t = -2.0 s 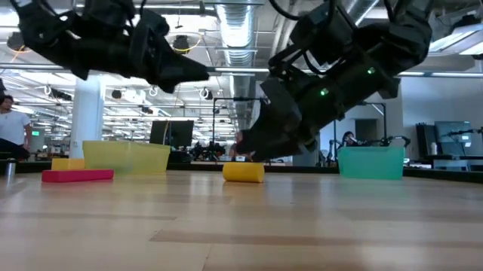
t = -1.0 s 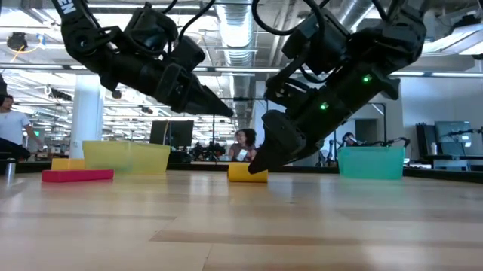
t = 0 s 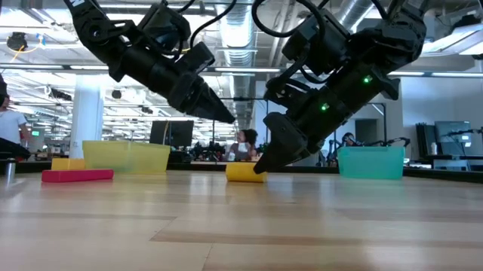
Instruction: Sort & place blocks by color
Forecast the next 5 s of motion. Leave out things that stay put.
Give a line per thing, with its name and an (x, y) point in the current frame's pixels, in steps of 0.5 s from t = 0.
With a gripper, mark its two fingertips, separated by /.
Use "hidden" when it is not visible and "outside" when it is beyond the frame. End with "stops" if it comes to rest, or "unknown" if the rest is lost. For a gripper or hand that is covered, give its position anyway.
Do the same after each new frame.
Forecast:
yellow cylinder block: (246, 172) (126, 176) (57, 178) (56, 178) (55, 177) (57, 176) (133, 161) (203, 119) (237, 66) (239, 54) (238, 49)
robot's left gripper: (234, 121)/(234, 123) (228, 132)/(223, 134) (205, 128)/(201, 132) (193, 83)/(192, 83) (167, 114)/(165, 117) (159, 113)/(156, 115) (163, 106)/(163, 109) (188, 83)/(191, 78) (226, 74)/(228, 58) (239, 51)/(237, 34) (237, 60)/(236, 40)
robot's right gripper: (257, 174)/(261, 173) (260, 161)/(261, 161) (243, 135)/(247, 137) (156, 110)/(175, 121) (21, 157)/(76, 150) (42, 201)/(76, 190) (135, 198)/(142, 189) (237, 114)/(242, 108) (238, 77)/(243, 71) (240, 69)/(244, 62) (237, 60)/(242, 51)

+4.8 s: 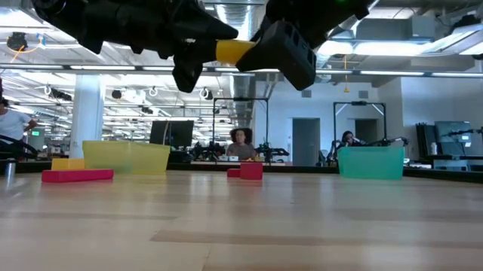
yellow cylinder block: (239, 52) (237, 44) (236, 46) (236, 51) (235, 84) (305, 105) (342, 108) (356, 122) (360, 130) (355, 143) hidden
robot's left gripper: (239, 54)/(238, 40) (238, 58)/(236, 35) (240, 60)/(239, 39) (240, 55)/(239, 45) (233, 87)/(236, 81) (300, 106)/(306, 103) (338, 108)/(343, 106) (349, 119)/(354, 118) (354, 124)/(360, 123) (352, 130)/(361, 128) (327, 105)/(336, 103)
robot's right gripper: (238, 64)/(242, 55) (237, 58)/(241, 49) (236, 59)/(241, 50) (236, 62)/(246, 54) (341, 97)/(354, 86) (379, 92)/(382, 100) (393, 98)/(392, 107) (393, 113)/(397, 118) (384, 116)/(391, 119) (381, 117)/(388, 119) (374, 112)/(381, 116)

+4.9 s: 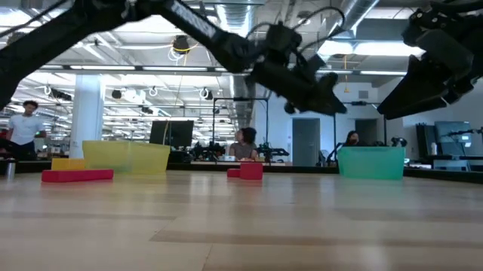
yellow cube block: (68, 167) (68, 167) (68, 167) (68, 167) (68, 167) (68, 167) (66, 167) (89, 167) (162, 150) (239, 129) (277, 120)
long red block: (78, 175) (78, 175) (78, 175) (78, 175) (78, 175) (78, 175) (79, 175) (101, 176) (138, 178) (153, 178) (153, 178)
robot's left gripper: (335, 113)/(345, 111) (269, 98)/(276, 97) (187, 115)/(189, 111) (138, 111)/(143, 112) (125, 78)/(130, 75) (122, 80)/(128, 77) (122, 79)/(128, 77) (122, 82)/(128, 79) (122, 86)/(127, 82) (162, 91)/(167, 86) (224, 87)/(226, 76)
robot's right gripper: (376, 111)/(383, 116) (353, 109)/(359, 112) (273, 120)/(277, 129) (149, 110)/(167, 118) (64, 133)/(93, 136) (56, 155)/(83, 157) (61, 164)/(78, 164) (81, 163)/(88, 162) (169, 157)/(171, 156) (251, 133)/(253, 130) (284, 121)/(285, 118)

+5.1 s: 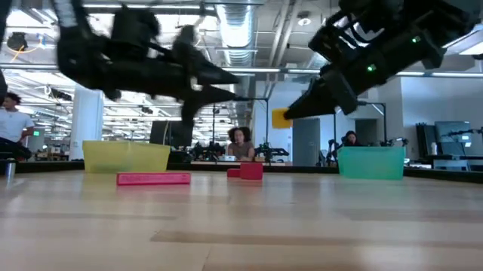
yellow cube block: (282, 118) (292, 123) (292, 112) (287, 94) (287, 78) (284, 56) (282, 36) (283, 58) (288, 78) (309, 89) (327, 99)
robot's left gripper: (238, 97)/(240, 83) (284, 114)/(288, 95) (280, 125)/(286, 106) (287, 102)/(289, 82) (289, 84)/(289, 67) (295, 61)/(288, 28) (302, 35)/(295, 13) (301, 40)/(297, 26) (295, 83)/(295, 73) (313, 83)/(319, 78) (333, 99)/(338, 94)
robot's right gripper: (285, 118)/(286, 116) (293, 121)/(294, 118) (291, 103)/(292, 99) (287, 88)/(288, 84) (287, 71)/(288, 66) (287, 55)/(287, 49) (285, 34)/(285, 28) (286, 43)/(286, 36) (324, 61)/(331, 48) (363, 48)/(370, 49) (371, 37)/(377, 40)

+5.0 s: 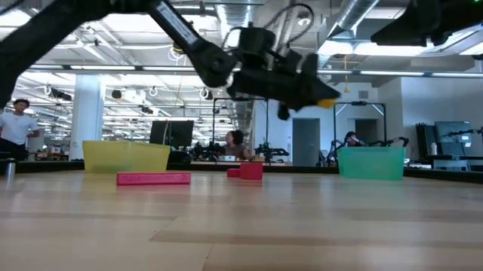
yellow cube block: (327, 99) (356, 133) (370, 167) (388, 170) stops
robot's left gripper: (333, 99)/(338, 94) (359, 127)/(367, 123) (352, 128)/(363, 123) (333, 124)/(343, 122) (269, 108)/(275, 106) (143, 114)/(135, 103) outside outside outside outside (36, 171)/(26, 176)
robot's right gripper: (371, 37)/(377, 40) (374, 34)/(378, 37) (374, 34)/(378, 37) (371, 33)/(373, 38) (357, 42)/(357, 47) (299, 14)/(295, 26) (211, 7)/(214, 22) (223, 39)/(227, 46) (226, 45)/(230, 51) (228, 47)/(231, 53) (272, 123)/(273, 126)

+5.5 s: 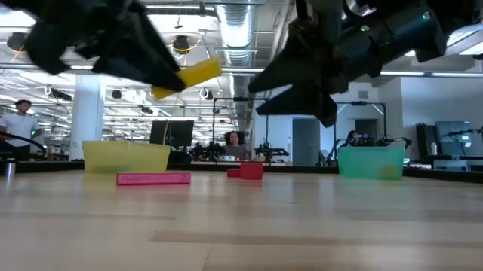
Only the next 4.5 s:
long yellow block: (186, 78) (204, 64) (192, 80) (212, 74) (240, 91) (316, 118) (369, 145) (373, 166) (375, 173) (375, 173)
robot's left gripper: (181, 80)/(181, 84) (202, 65)/(201, 70) (190, 79)/(190, 85) (207, 74)/(207, 79) (223, 86)/(225, 94) (225, 126)/(231, 136) (233, 133)/(242, 135) (236, 138)/(238, 144) (226, 141)/(236, 138) (231, 140)/(246, 136)
robot's right gripper: (249, 90)/(257, 112) (229, 65)/(238, 90) (226, 53)/(236, 80) (225, 59)/(235, 85) (231, 91)/(232, 94) (323, 108)/(325, 108) (368, 139)/(373, 138) (344, 125)/(355, 128) (332, 104)/(343, 111) (331, 102)/(342, 109)

